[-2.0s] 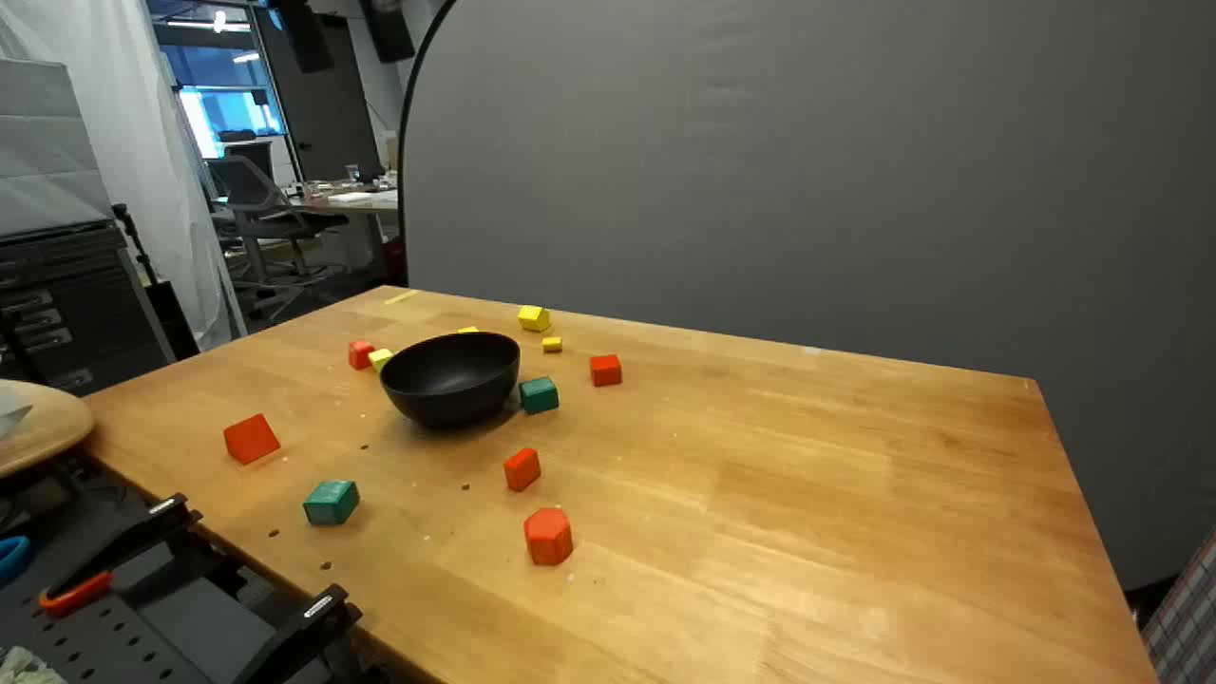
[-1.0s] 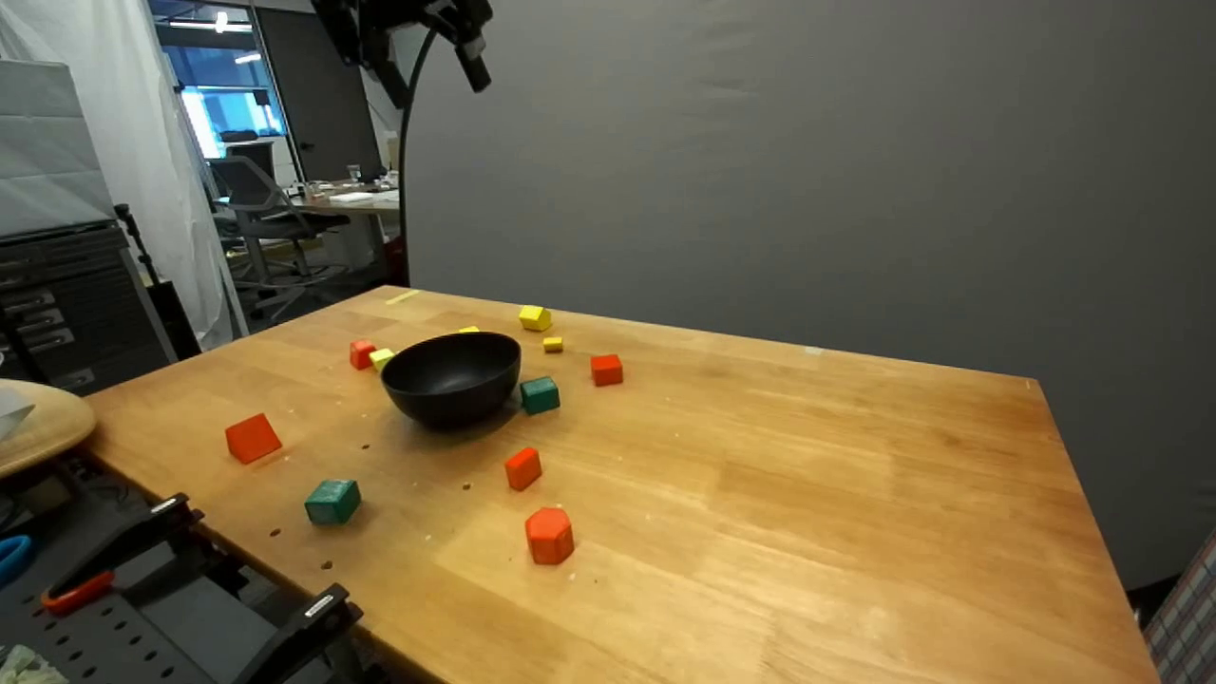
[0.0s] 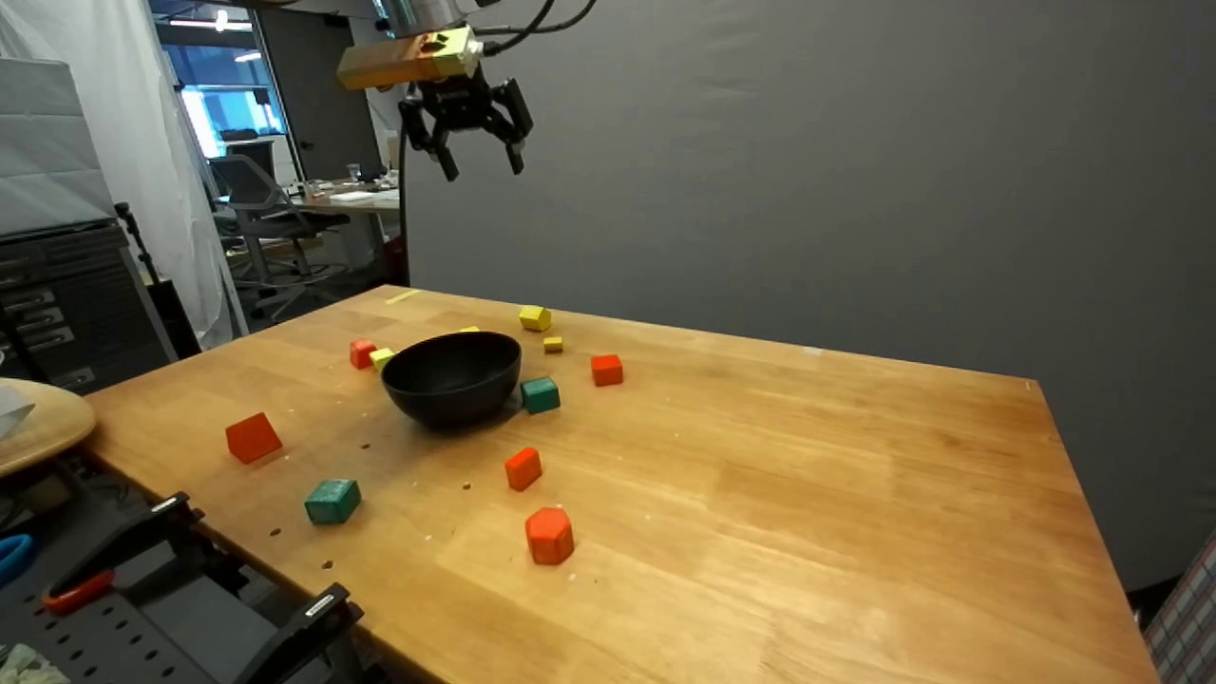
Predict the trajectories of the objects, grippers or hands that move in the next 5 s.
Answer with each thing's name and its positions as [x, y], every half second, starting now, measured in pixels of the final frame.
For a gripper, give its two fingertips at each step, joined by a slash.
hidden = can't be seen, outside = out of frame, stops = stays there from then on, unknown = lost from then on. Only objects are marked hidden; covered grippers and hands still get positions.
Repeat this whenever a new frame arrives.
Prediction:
large yellow block: [534, 317] [534, 317] [534, 317] [539, 319] [548, 323] [545, 329] [544, 329] [535, 330] [528, 329] [507, 275] [469, 289]
gripper: [517, 171]/[456, 179] [505, 225]/[449, 229] [543, 287]/[494, 287] [556, 309]/[521, 305] [570, 319]/[560, 318] [573, 324]/[564, 322] [565, 323]/[534, 316] [548, 342]/[516, 336] [542, 346]/[522, 344] [521, 290]/[499, 290] [476, 309]/[452, 308]

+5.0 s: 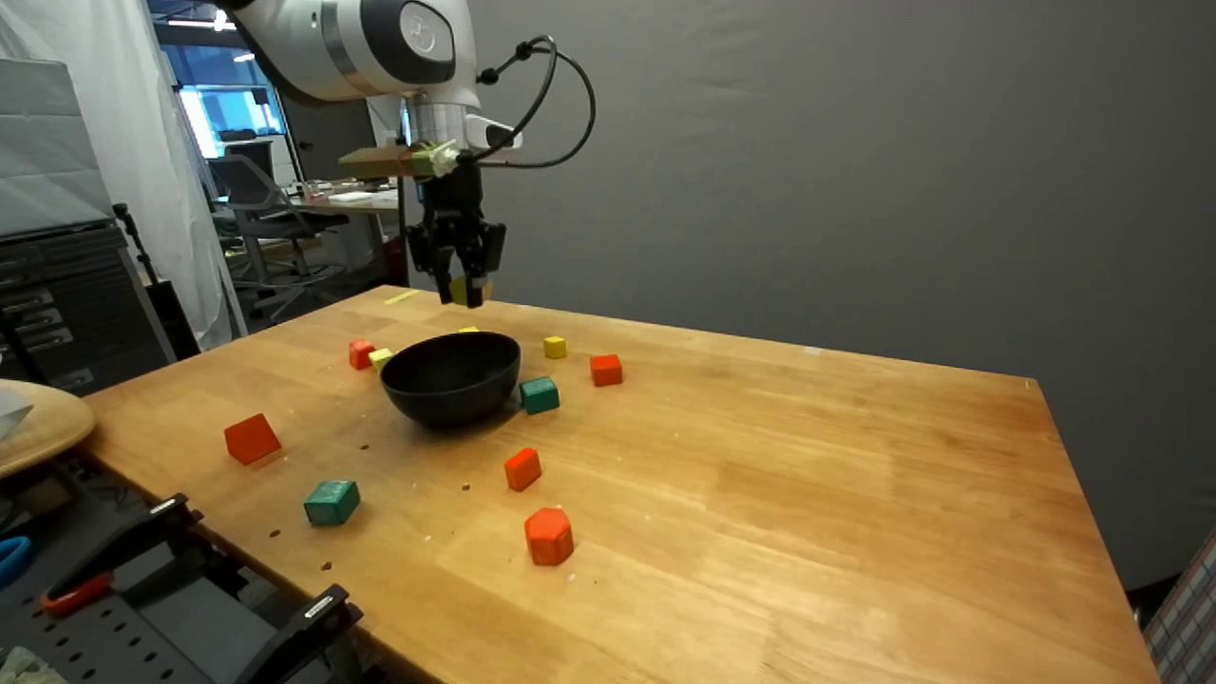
large yellow block: [469, 289] [443, 384] stops
small yellow block: [467, 334] hidden [467, 334] [467, 334] [467, 334] [468, 334] [480, 323] [497, 294] [488, 342] [467, 387] [465, 389]
gripper: [476, 309]/[452, 308] [453, 371]/[420, 363] [464, 300]/[411, 299] [469, 284]/[417, 287] [495, 322]/[445, 326] [494, 342]/[457, 346] [494, 334]/[477, 337] [512, 295]/[493, 299] [507, 344]/[486, 347] [505, 327]/[468, 327] [534, 263]/[486, 264]

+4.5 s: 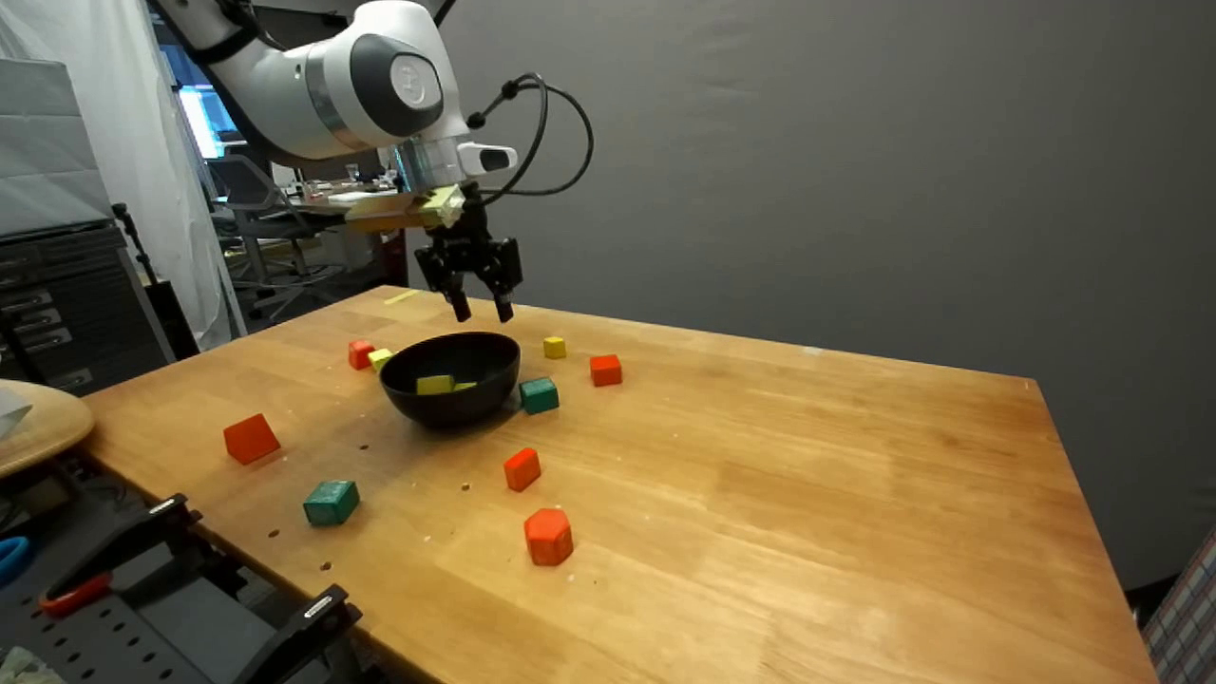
small flat yellow block: [555, 348] [555, 348] [555, 348] [555, 347] [550, 336] [499, 287] [435, 340] hidden hidden hidden hidden
gripper: [507, 320]/[468, 321] [536, 265]/[488, 266] [559, 332]/[516, 327] [569, 358]/[541, 353] [565, 344]/[556, 342] [512, 290]/[501, 289] [451, 348]/[440, 345] [489, 336]/[459, 324] [525, 311]/[486, 297] [597, 343]/[568, 317] [635, 369]/[612, 338]

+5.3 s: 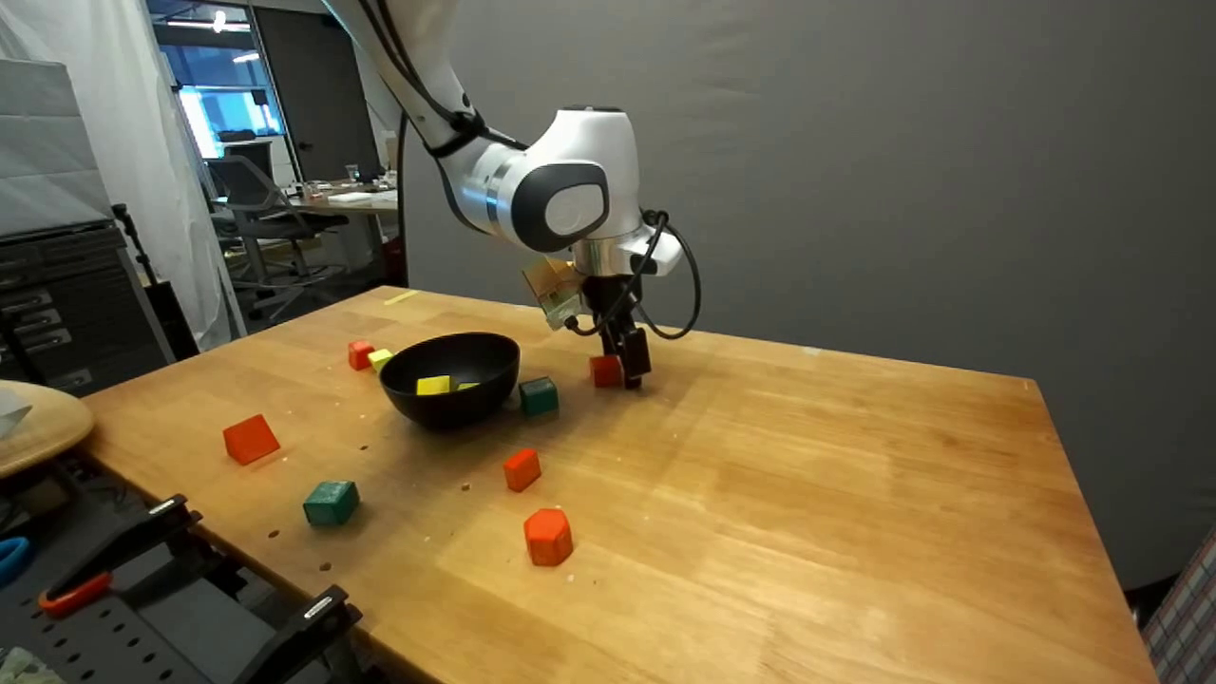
red cube: [606, 371] [606, 371] [600, 372] [597, 374] [598, 374] [588, 367] [514, 330] [460, 318] [443, 356] [427, 393] [426, 395]
gripper: [634, 390]/[612, 359] [630, 382]/[621, 368] [625, 376]/[620, 370] [616, 385]/[599, 361] [606, 386]/[590, 360] [597, 379]/[587, 365] [555, 307]/[539, 299] [441, 334]/[423, 325] [433, 320]/[393, 305] [363, 314]/[316, 301] [361, 336]/[314, 323]

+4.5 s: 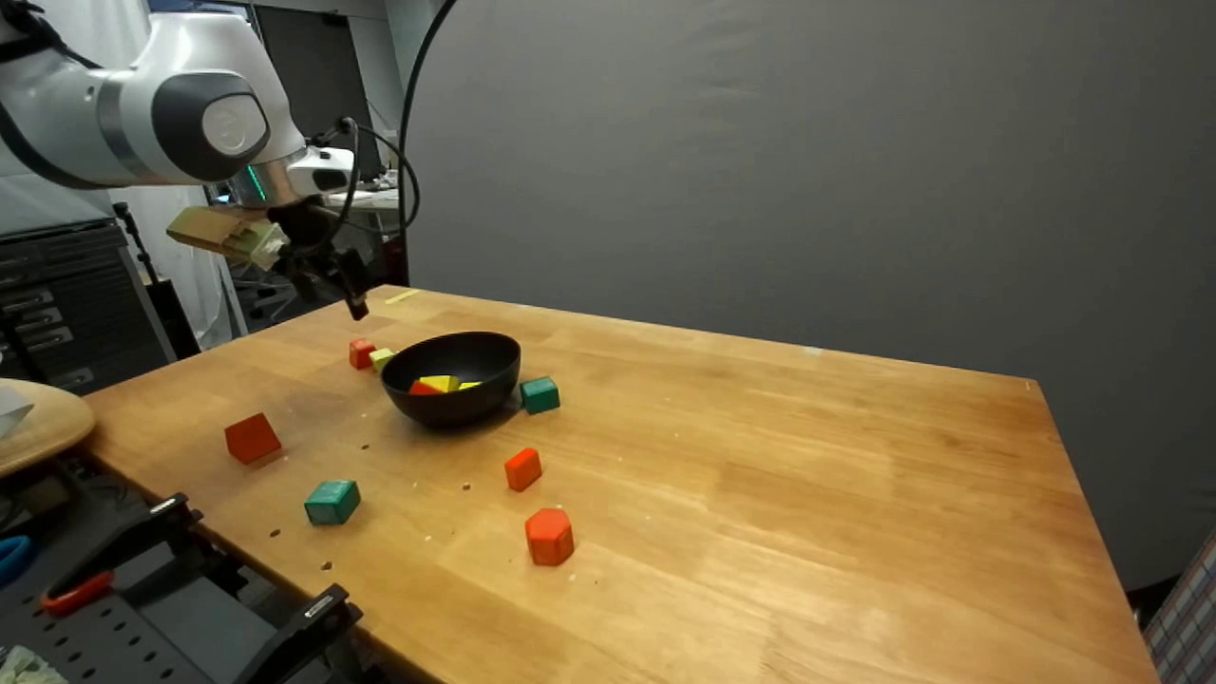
light red block: [361, 353] [361, 353] [361, 353] [364, 351] [372, 342] [379, 333] [417, 321] [456, 308] [477, 345] [486, 371] [486, 371]
gripper: [360, 316]/[313, 303] [364, 337]/[317, 324] [387, 348]/[344, 334] [378, 361]/[336, 347] [369, 359]/[342, 351] [396, 340]/[375, 337] [466, 290]/[444, 289] [491, 309]/[467, 305] [477, 313]/[439, 305] [438, 290]/[382, 287] [370, 331]/[304, 329]

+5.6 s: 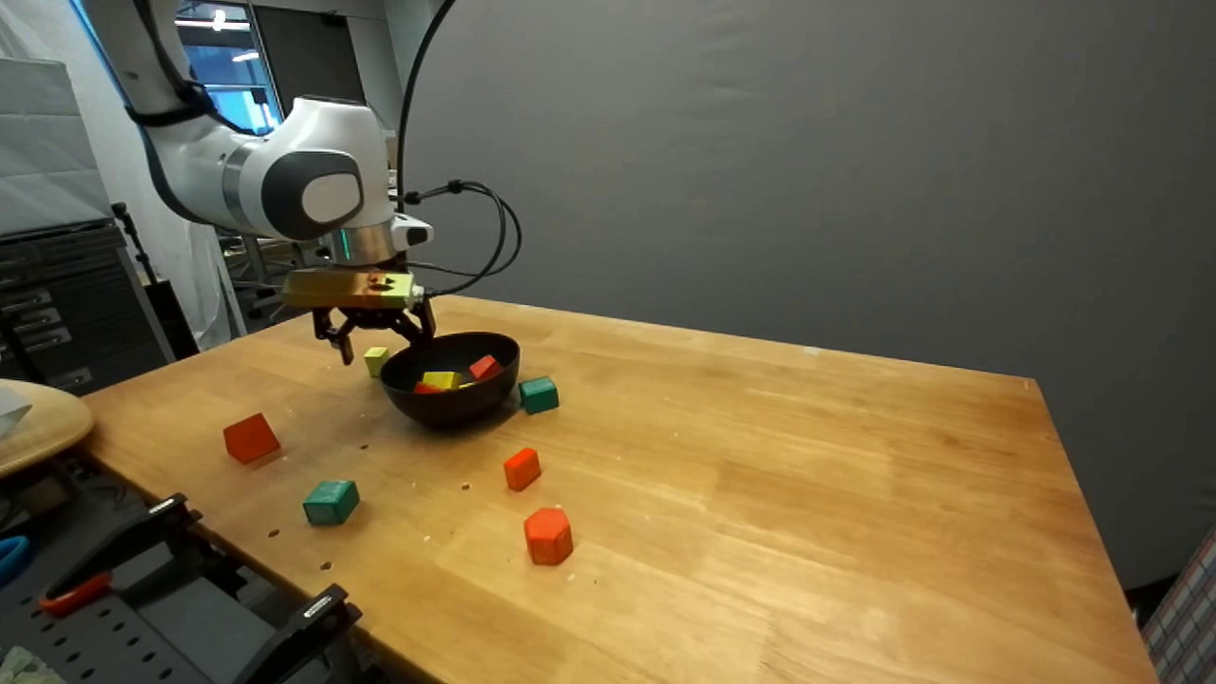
pale yellow block: [378, 361] [390, 340] [403, 319] [431, 292] [495, 266] [481, 295] hidden hidden hidden hidden hidden
gripper: [414, 362]/[352, 363] [407, 365]/[357, 367] [394, 360]/[372, 362] [445, 283]/[424, 287] [519, 270]/[496, 274] [499, 306]/[471, 309] [516, 306]/[464, 315] [599, 322]/[527, 358] [587, 354]/[512, 389] [548, 403]/[473, 429] [559, 375]/[490, 403]

